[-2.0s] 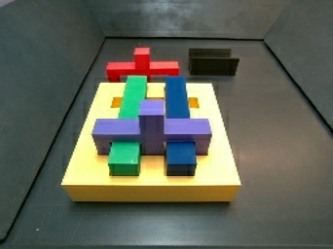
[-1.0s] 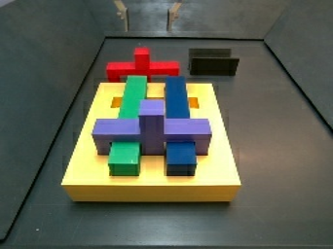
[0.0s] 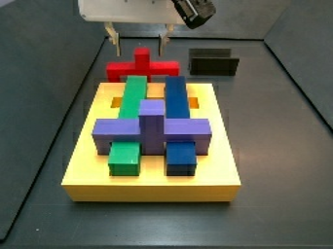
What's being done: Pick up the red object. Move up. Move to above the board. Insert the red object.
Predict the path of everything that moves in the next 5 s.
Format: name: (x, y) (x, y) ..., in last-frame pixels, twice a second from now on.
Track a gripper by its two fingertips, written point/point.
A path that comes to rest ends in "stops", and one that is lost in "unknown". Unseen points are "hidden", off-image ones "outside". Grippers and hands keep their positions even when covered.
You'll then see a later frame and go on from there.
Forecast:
red three-pronged block: (143, 69) (143, 69) (143, 69) (143, 69) (143, 69) (142, 68) (141, 68) (142, 68) (143, 68) (143, 55) (138, 7)
robot gripper: (119, 56)/(160, 56) (119, 59)/(160, 59) (120, 58)/(161, 58) (120, 59)/(161, 60) (120, 61)/(160, 62) (123, 63)/(157, 63) (131, 62)/(149, 62) (132, 62)/(150, 62) (133, 62)/(152, 62) (133, 46)/(152, 46) outside

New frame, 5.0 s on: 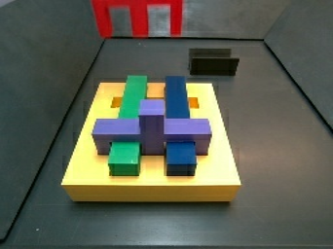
red three-pronged block: (138, 7) (149, 2) (156, 1) (152, 8) (155, 34) (158, 54) (156, 60) (154, 66) (153, 70) (152, 76) (152, 78)
robot gripper: outside outside outside outside (141, 17)/(168, 18) (145, 40)/(171, 40) (143, 47)/(168, 47) (142, 53)/(167, 54) (141, 57)/(166, 59) (140, 63)/(164, 64) (140, 65)/(164, 67)

